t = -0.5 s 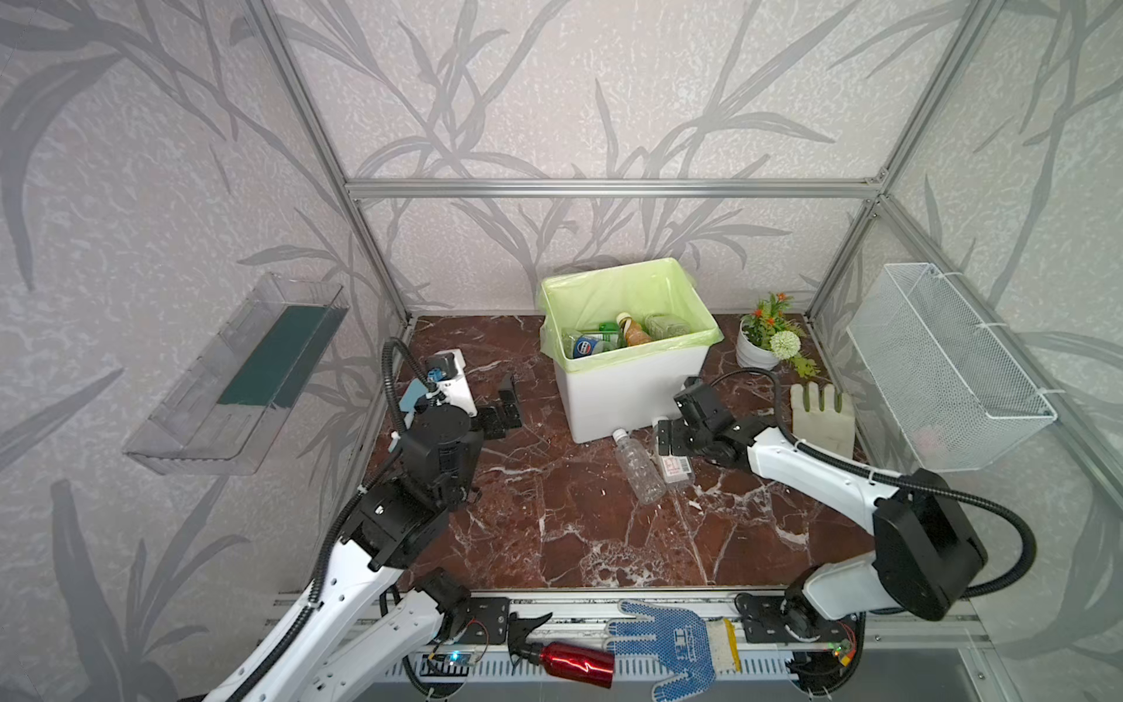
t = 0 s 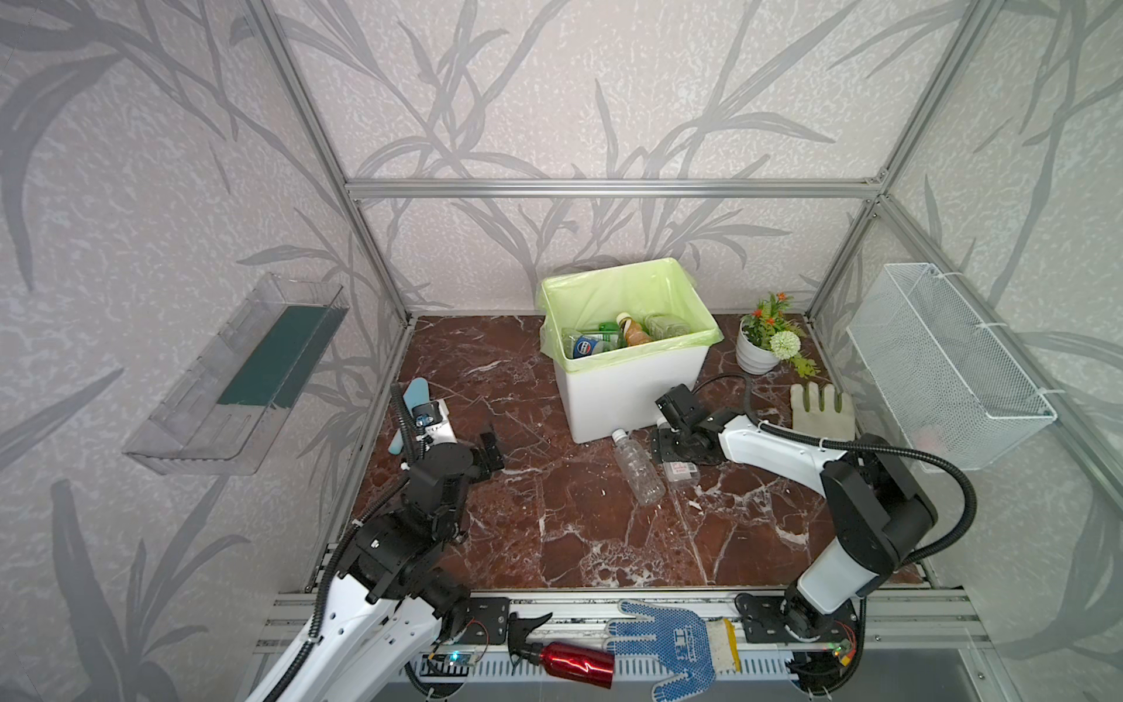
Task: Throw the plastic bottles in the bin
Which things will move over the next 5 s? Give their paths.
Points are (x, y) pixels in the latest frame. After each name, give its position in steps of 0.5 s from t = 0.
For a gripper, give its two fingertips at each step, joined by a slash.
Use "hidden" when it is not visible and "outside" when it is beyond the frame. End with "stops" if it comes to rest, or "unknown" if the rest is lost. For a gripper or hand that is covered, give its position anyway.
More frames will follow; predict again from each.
plastic bottle with pink label: (676, 453) (757, 379) (839, 305) (780, 289) (627, 310) (586, 316) stops
clear unlabeled plastic bottle: (639, 467) (639, 467) (639, 467) (639, 467) (639, 467) (639, 467) (639, 467) (639, 468) (643, 469) (631, 411) (616, 349)
robot's left gripper: (438, 437)/(491, 424) (439, 442)/(491, 428) (452, 447)/(500, 433) (477, 456)/(521, 440) (520, 478)/(564, 467) (507, 467)/(550, 451) (483, 474)/(525, 454) (482, 478)/(525, 461) (479, 482)/(522, 465) (469, 480)/(513, 462) (478, 474)/(521, 457)
robot's right gripper: (655, 449)/(692, 447) (662, 457)/(690, 455) (762, 363)/(796, 368) (650, 269)/(692, 263) (721, 263)/(777, 257) (690, 421)/(734, 415) (628, 475)/(668, 464) (614, 473)/(646, 462) (628, 475)/(651, 467) (720, 378)/(749, 368) (641, 278)/(670, 267)

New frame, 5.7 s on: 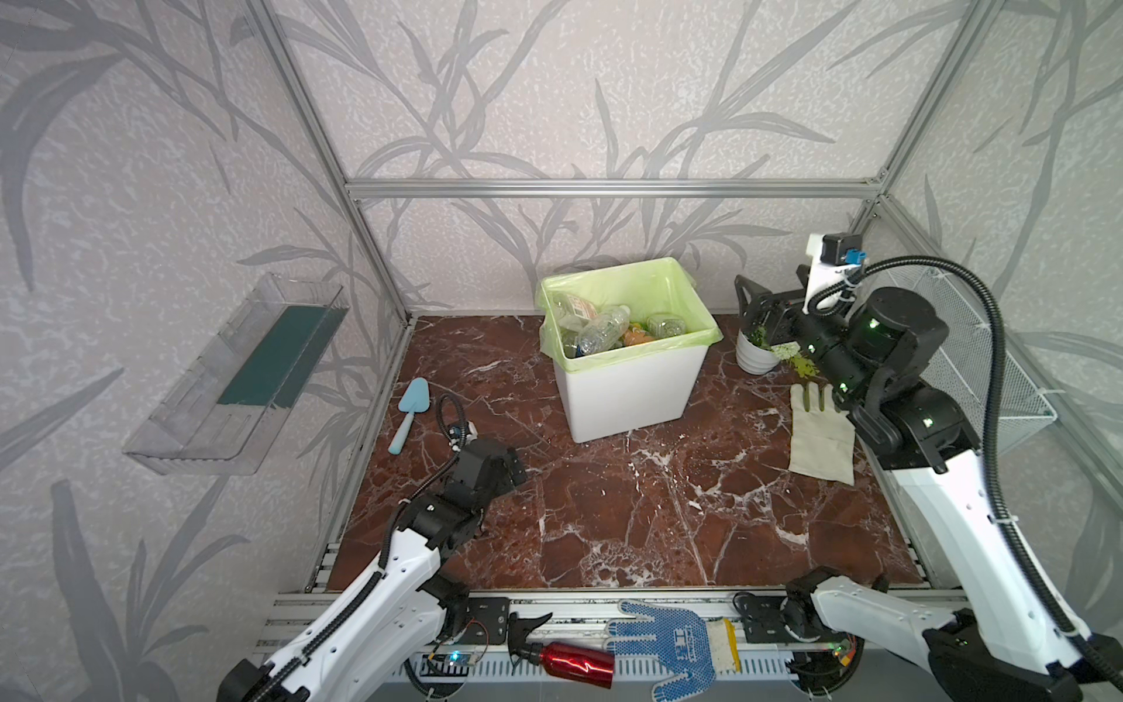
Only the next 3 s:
robot's left gripper: (471, 472)/(515, 455) (453, 463)/(499, 448) (434, 451)/(482, 434) (415, 442)/(463, 424) (415, 440)/(460, 424) (433, 424)/(477, 414) (432, 413)/(475, 402)
robot's right gripper: (736, 278)/(795, 268) (740, 421)/(785, 420) (729, 424)/(771, 423) (722, 418)/(763, 415) stops

